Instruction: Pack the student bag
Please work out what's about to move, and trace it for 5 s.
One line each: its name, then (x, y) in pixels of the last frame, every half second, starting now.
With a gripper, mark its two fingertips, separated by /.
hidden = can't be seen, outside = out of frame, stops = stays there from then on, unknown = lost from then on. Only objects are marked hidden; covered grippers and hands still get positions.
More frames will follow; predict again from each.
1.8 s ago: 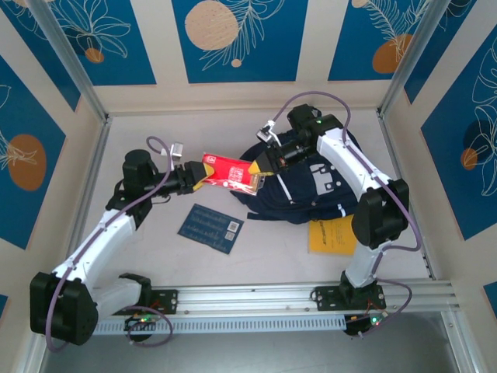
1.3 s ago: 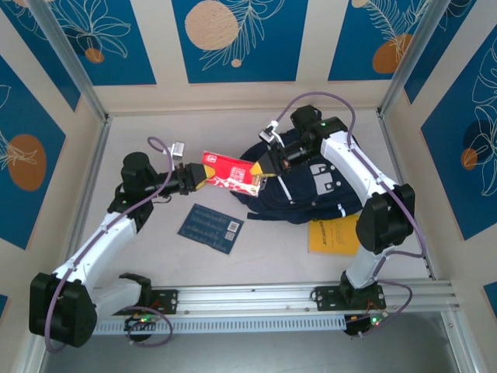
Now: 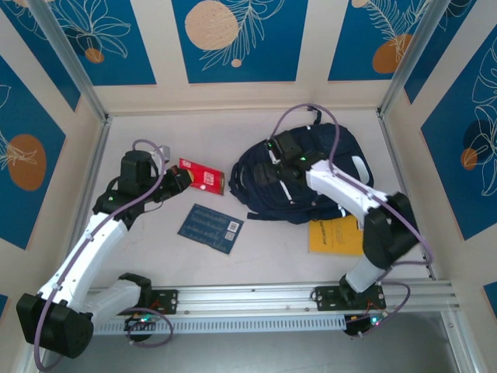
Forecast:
navy backpack: (303, 174) (303, 174) (298, 172) (298, 171) (298, 170) (297, 169) (297, 169) (299, 167) (306, 162) stops
robot's left gripper: (192, 177)/(192, 177) (187, 182)/(187, 182) (188, 178)/(188, 178) (212, 167)/(212, 167) (251, 169)/(251, 168) (299, 164)/(304, 158) (289, 169)/(300, 159) (239, 175)/(251, 164) (197, 194)/(213, 185) (184, 224)/(201, 216) (187, 244)/(200, 234)
robot's right gripper: (262, 174)/(286, 168) (265, 175)/(277, 171) (279, 159)/(279, 159) (295, 152)/(295, 152) (300, 143)/(300, 143) (300, 140)/(300, 140) (303, 140)/(303, 140) (300, 138)/(301, 138) (286, 135)/(297, 134) (249, 182)/(261, 176) (225, 217)/(235, 214)

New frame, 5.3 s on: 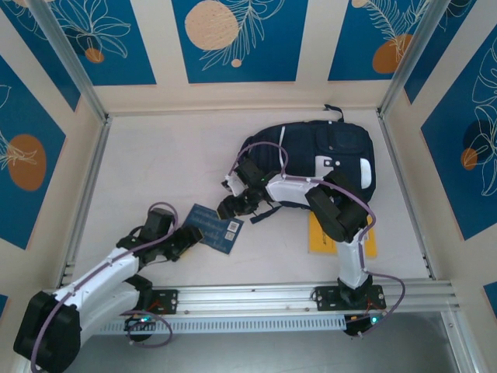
dark blue book: (210, 228) (208, 233) (206, 238) (204, 241) (201, 244) (200, 242) (206, 234) (221, 212) (224, 199) (240, 212) (253, 225)
robot's left gripper: (188, 248)/(200, 237) (190, 248)/(201, 238) (190, 248)/(199, 240) (190, 248)/(198, 241) (190, 247)/(198, 242) (194, 243)/(197, 240) (198, 237)/(199, 235) (187, 233)/(203, 220) (188, 204)/(206, 198) (209, 210)/(223, 229) (218, 212)/(227, 242)
robot's right gripper: (220, 217)/(229, 214) (219, 227)/(227, 226) (216, 229)/(226, 228) (210, 231)/(220, 230) (211, 234)/(218, 237) (208, 233)/(214, 237) (212, 236)/(213, 237) (229, 212)/(230, 213) (236, 200)/(237, 200) (262, 214)/(262, 212) (274, 221)/(274, 218)

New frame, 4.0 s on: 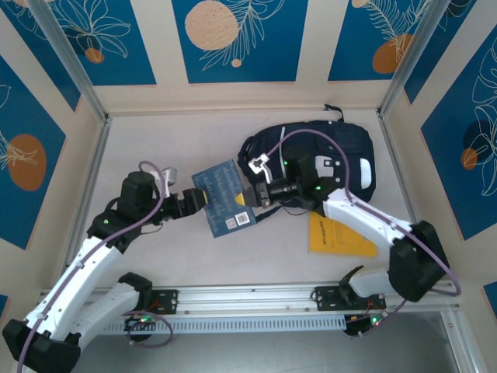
navy backpack: (309, 165) (309, 165) (309, 165) (309, 165) (309, 165) (309, 165) (309, 165) (309, 165) (309, 165) (303, 167) (295, 169)
dark blue book: (224, 199) (240, 212) (253, 225) (247, 231) (245, 232) (230, 216) (200, 191) (194, 190) (194, 190) (192, 190) (190, 189)
robot's left gripper: (188, 204)/(206, 198) (209, 211)/(223, 230) (218, 212)/(227, 242) (236, 215)/(238, 245) (243, 229)/(243, 233) (232, 216)/(233, 218) (196, 191)/(198, 192) (191, 189)/(193, 190) stops
robot's right gripper: (236, 200)/(237, 200) (262, 214)/(262, 212) (274, 221)/(274, 218) (271, 227)/(270, 225) (267, 229)/(266, 226) (267, 227)/(266, 207) (276, 158)/(276, 158) (277, 153)/(293, 154) (264, 150)/(284, 149) (274, 156)/(275, 155) (265, 161)/(266, 161)

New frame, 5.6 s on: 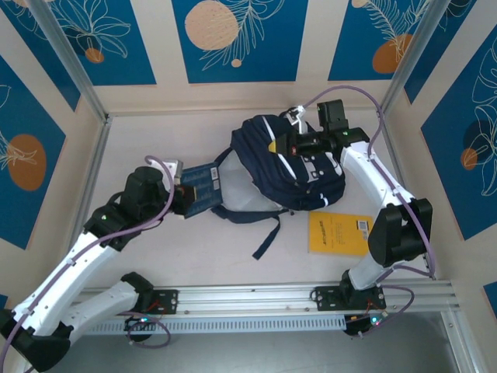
navy backpack: (277, 169) (270, 172) (267, 171) (266, 170) (265, 169) (264, 168) (262, 173) (262, 178) (262, 178) (259, 171) (258, 166)
dark blue book: (198, 190) (225, 182) (241, 175) (255, 168) hidden hidden hidden hidden hidden hidden hidden
robot's left gripper: (191, 189)/(193, 190) (221, 183)/(222, 182) (232, 172)/(233, 171) (254, 165)/(255, 164) (278, 172)/(285, 165) (244, 167)/(258, 157) (195, 169)/(213, 164) (183, 181)/(204, 182) (183, 182)/(204, 184) (191, 186)/(211, 188) (191, 186)/(211, 189)
robot's right gripper: (269, 148)/(270, 149) (267, 146)/(267, 146) (268, 144)/(268, 144) (268, 140)/(268, 140) (265, 138)/(265, 138) (269, 137)/(269, 137) (248, 145)/(248, 145) (235, 154)/(248, 154) (279, 175)/(289, 175) (294, 217)/(296, 217) (289, 187)/(298, 190)

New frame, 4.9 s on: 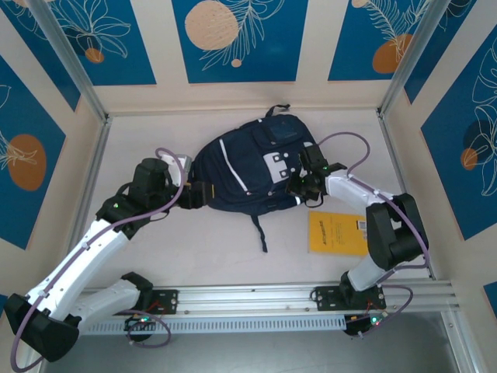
yellow book: (342, 234) (342, 234) (342, 234) (342, 234) (342, 234) (342, 234) (342, 234) (342, 234) (329, 235) (305, 239) (296, 243)
robot's left gripper: (191, 186)/(211, 189) (195, 189)/(215, 191) (196, 189)/(215, 192) (202, 194)/(221, 197) (203, 195)/(222, 198) (201, 194)/(220, 198) (199, 193)/(219, 197) (197, 194)/(218, 197) (197, 194)/(217, 197) (206, 200)/(226, 201) (257, 220)/(273, 228)
robot's right gripper: (290, 191)/(294, 192) (344, 205)/(365, 225) (343, 210)/(360, 230) (311, 214)/(327, 232) (353, 210)/(368, 234) (344, 203)/(356, 225) (346, 207)/(359, 229) (355, 210)/(368, 233) (332, 205)/(343, 226) (293, 217)/(308, 236) (309, 238)/(325, 251)

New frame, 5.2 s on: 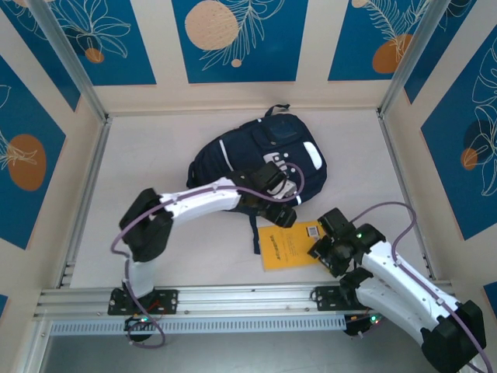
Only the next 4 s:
yellow book: (293, 245) (290, 241) (288, 236) (290, 236) (291, 236) (293, 236) (293, 238) (282, 230) (273, 223)
robot's left gripper: (275, 215)/(291, 223) (281, 221)/(295, 230) (272, 223)/(287, 230) (272, 223)/(287, 227) (273, 223)/(288, 225) (279, 219)/(293, 219) (285, 240)/(292, 237) (281, 237)/(284, 237) (260, 223)/(263, 225)
robot's right gripper: (314, 256)/(326, 267) (306, 256)/(311, 261) (309, 232)/(315, 239) (302, 232)/(311, 243) (302, 234)/(311, 243) (303, 234)/(311, 243) (303, 234)/(311, 243) (305, 228)/(315, 239) (300, 207)/(313, 212)

